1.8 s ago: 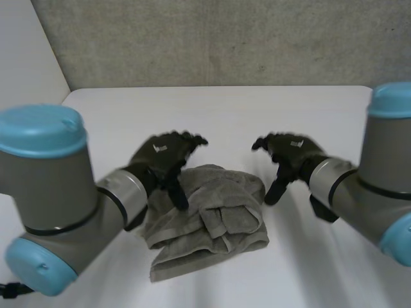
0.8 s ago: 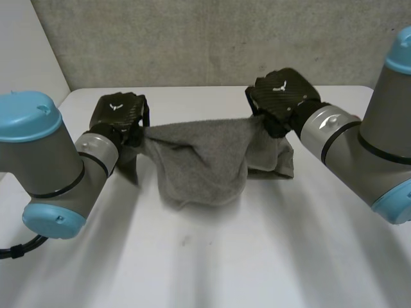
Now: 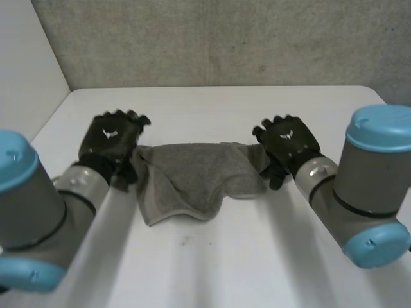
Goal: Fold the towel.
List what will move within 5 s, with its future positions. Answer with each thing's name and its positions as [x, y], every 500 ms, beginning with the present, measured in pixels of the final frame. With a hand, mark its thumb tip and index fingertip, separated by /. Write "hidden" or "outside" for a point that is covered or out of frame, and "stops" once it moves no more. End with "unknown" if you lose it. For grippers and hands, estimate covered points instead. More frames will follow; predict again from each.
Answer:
gray towel: [190, 175] [190, 175] [184, 166] [180, 157] [190, 156] [212, 143] [206, 103] [207, 151] [209, 153] [210, 168] [208, 173]
left robot hand: [133, 180]/[149, 122] [173, 210]/[186, 189] [167, 157]/[176, 138] [153, 126]/[162, 106] [137, 134]/[146, 115] [133, 127]/[141, 109] [121, 60]/[129, 42] [114, 172]/[122, 155] [109, 171]/[116, 153] [114, 171]/[121, 157] [117, 170]/[124, 158]
right robot hand: [274, 187]/[255, 132] [279, 219]/[262, 172] [253, 209]/[246, 161] [252, 174]/[246, 141] [275, 134]/[266, 120] [300, 92]/[287, 77] [296, 53]/[283, 37] [280, 171]/[267, 159] [290, 196]/[287, 184] [304, 177]/[296, 165] [311, 161]/[299, 148]

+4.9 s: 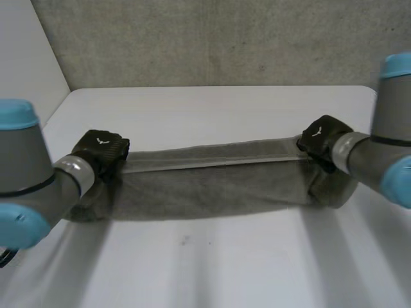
gray towel: [211, 180] [197, 148] [191, 134] [194, 148] [193, 153] [200, 157] [216, 179] [218, 184] [215, 179] [212, 175] [219, 177]
left robot hand: [118, 172]/[125, 160] [113, 164]/[121, 151] [109, 166]/[118, 152] [106, 182]/[114, 168] [101, 191]/[108, 170] [90, 202]/[97, 188] [85, 217]/[95, 202] [96, 188]/[109, 170] [100, 185]/[118, 148] [105, 182]/[127, 126] [105, 182]/[127, 127]
right robot hand: [315, 162]/[302, 150] [297, 155]/[285, 141] [292, 158]/[283, 144] [306, 179]/[304, 169] [308, 175]/[304, 164] [333, 175]/[327, 164] [358, 199]/[344, 184] [336, 165]/[323, 149] [336, 182]/[321, 156] [336, 200]/[319, 164] [271, 196]/[259, 168]

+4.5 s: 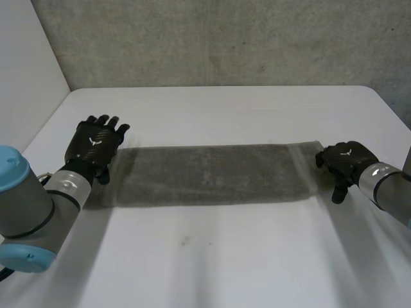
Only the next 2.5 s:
gray towel: [212, 175] [219, 177] [225, 180] [229, 182] [231, 184] [232, 185]
left robot hand: [105, 182]/[127, 126] [105, 182]/[127, 127] [106, 183]/[128, 127] [122, 186]/[146, 130] [148, 192]/[176, 136] [163, 195]/[195, 139]
right robot hand: [336, 200]/[319, 164] [271, 196]/[259, 168] [206, 191]/[198, 172] [214, 190]/[206, 172] [270, 190]/[260, 168] [304, 191]/[292, 166]

